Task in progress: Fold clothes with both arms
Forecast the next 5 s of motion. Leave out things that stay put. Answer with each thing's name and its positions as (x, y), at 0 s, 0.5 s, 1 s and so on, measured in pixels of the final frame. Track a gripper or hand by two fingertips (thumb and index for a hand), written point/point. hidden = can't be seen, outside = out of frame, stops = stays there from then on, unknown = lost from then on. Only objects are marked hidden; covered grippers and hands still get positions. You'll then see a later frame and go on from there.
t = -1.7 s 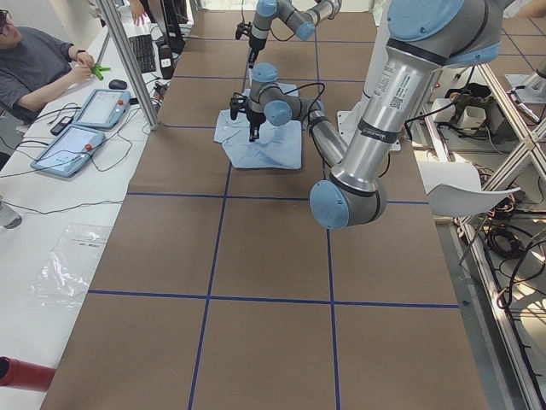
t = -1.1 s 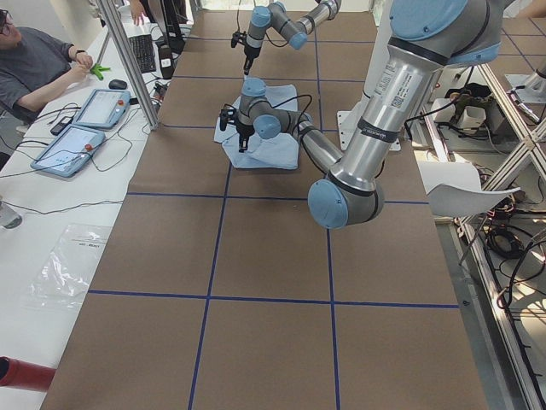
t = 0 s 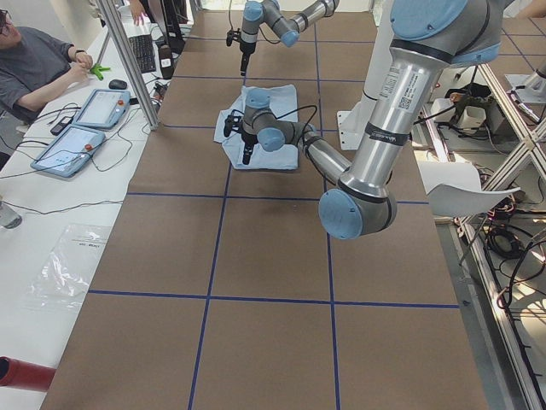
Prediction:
light blue shirt: (259, 129) (259, 129) (259, 129) (259, 129) (260, 132) (258, 141) (249, 149) (238, 154) (228, 158) stops
robot's left gripper: (247, 164)/(251, 150) (280, 167)/(282, 150) (289, 171)/(290, 156) (291, 167)/(292, 161) (293, 166)/(293, 166) (267, 181)/(267, 181) (212, 185)/(212, 185) (169, 175)/(169, 175) (166, 180)/(176, 167) (169, 178)/(180, 163) (170, 177)/(181, 161)
robot's right gripper: (243, 75)/(246, 64) (243, 75)/(246, 64) (243, 75)/(246, 64) (243, 75)/(246, 64) (243, 75)/(246, 65) (243, 76)/(246, 66) (242, 79)/(246, 68) (243, 85)/(247, 75) (237, 103)/(245, 93) (235, 119)/(245, 110) (237, 123)/(245, 117)

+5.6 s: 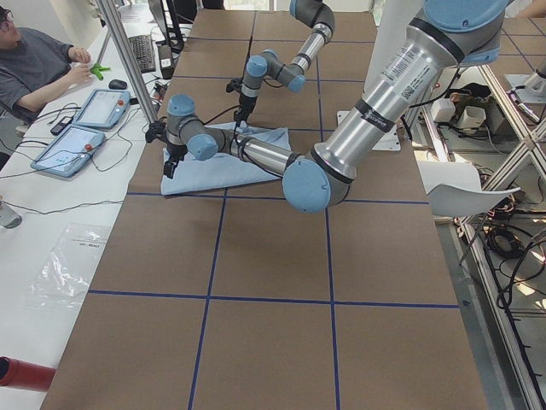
light blue shirt: (224, 160) (234, 150) (244, 141) (252, 132) stops
hand on the left: (86, 66)/(90, 72) (86, 65)/(90, 71) (86, 65)/(90, 71) (85, 65)/(90, 70) (85, 64)/(90, 70) (85, 64)/(90, 69) (85, 64)/(90, 70) (85, 65)/(90, 70) (85, 64)/(89, 69) (85, 63)/(89, 69) (72, 67)/(77, 71)
robot's left gripper: (171, 177)/(181, 161) (172, 175)/(182, 158) (180, 173)/(190, 157) (186, 171)/(196, 155) (188, 172)/(198, 155) (190, 175)/(199, 158) stops
robot's right gripper: (238, 126)/(244, 121) (242, 123)/(242, 122) (256, 110)/(257, 110) (269, 101)/(269, 100) (268, 100)/(270, 96) (274, 106)/(275, 95) (291, 117)/(287, 104) (293, 121)/(286, 108) (296, 122)/(289, 109) stops

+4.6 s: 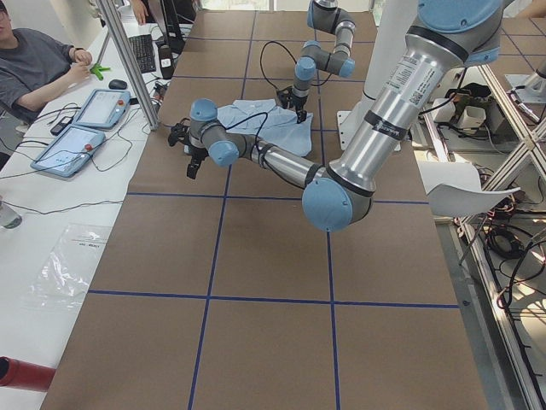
hand on the left: (85, 63)/(89, 68) (69, 68)/(75, 71) (53, 72)/(61, 74) (46, 73)/(55, 73) (51, 69)/(61, 67) (57, 67)/(66, 65) (60, 87)/(67, 88) (61, 99)/(67, 102) stops
robot's right gripper: (298, 122)/(291, 108) (298, 121)/(291, 107) (297, 111)/(289, 98) (296, 98)/(287, 85) (290, 104)/(282, 91) (284, 116)/(277, 103) (285, 116)/(278, 103) (285, 114)/(278, 100) (279, 99)/(271, 85) (278, 92)/(271, 78) (269, 108)/(263, 94)

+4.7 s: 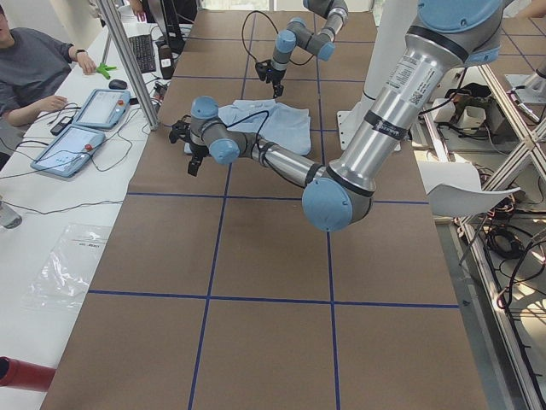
robot's right gripper: (274, 98)/(268, 84) (267, 112)/(262, 98) (269, 116)/(264, 102) (265, 110)/(259, 96) (261, 94)/(255, 79) (261, 84)/(255, 70) (253, 102)/(249, 88) (252, 116)/(247, 101) (249, 118)/(244, 102) (245, 117)/(240, 101) (242, 111)/(236, 95)

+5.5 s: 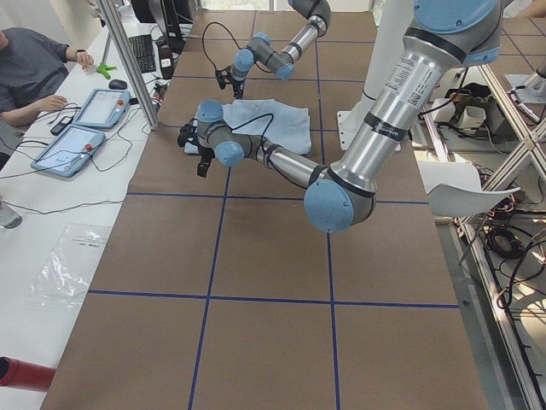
hand on the right: (84, 64)/(89, 68) (84, 64)/(89, 69) (84, 65)/(89, 69) (84, 66)/(90, 70) (85, 67)/(91, 71) (86, 67)/(92, 72) (87, 67)/(93, 71) (87, 66)/(93, 70) (86, 66)/(92, 70) (89, 67)/(96, 69) (94, 68)/(103, 68)
robot's left gripper: (204, 176)/(212, 159) (204, 174)/(212, 157) (218, 167)/(226, 149) (247, 155)/(252, 136) (270, 149)/(273, 129) (282, 147)/(283, 127) (289, 151)/(289, 132) (300, 155)/(300, 137) (300, 157)/(299, 142) stops
robot's right gripper: (235, 96)/(229, 80) (230, 85)/(224, 70) (242, 78)/(239, 66) (258, 74)/(259, 66) (264, 74)/(267, 68) (265, 74)/(269, 68) stops

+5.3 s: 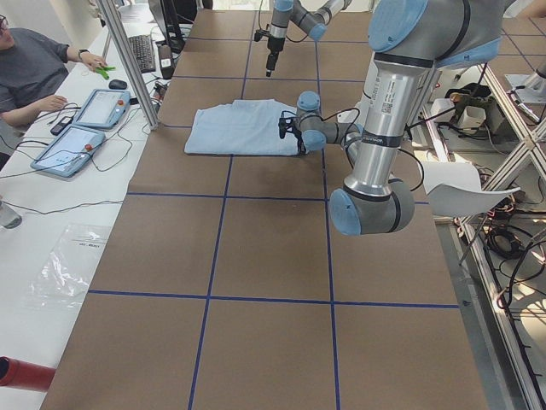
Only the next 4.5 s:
robot's right gripper: (268, 77)/(272, 71) (271, 78)/(275, 72) (274, 79)/(279, 74) (285, 88)/(293, 83) (300, 103)/(310, 98) (301, 110)/(313, 106) (299, 114)/(311, 110) (299, 117)/(312, 113) (300, 118)/(312, 114) (302, 119)/(308, 117)

